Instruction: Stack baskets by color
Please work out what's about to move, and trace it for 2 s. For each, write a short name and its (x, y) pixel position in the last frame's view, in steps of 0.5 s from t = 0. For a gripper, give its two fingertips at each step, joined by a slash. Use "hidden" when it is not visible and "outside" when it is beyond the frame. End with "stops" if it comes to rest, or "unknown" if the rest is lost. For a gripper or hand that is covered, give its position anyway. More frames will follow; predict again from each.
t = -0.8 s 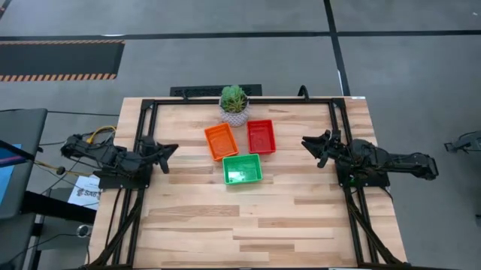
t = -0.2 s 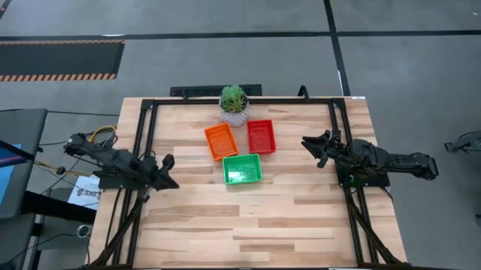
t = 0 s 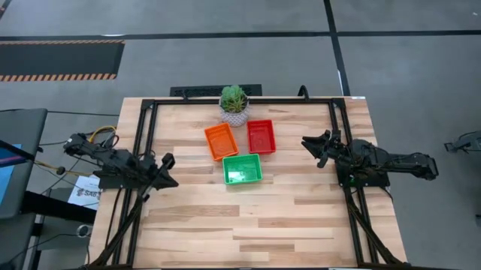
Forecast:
robot's left gripper: (177, 185)/(177, 185) (183, 177)/(183, 177) stops

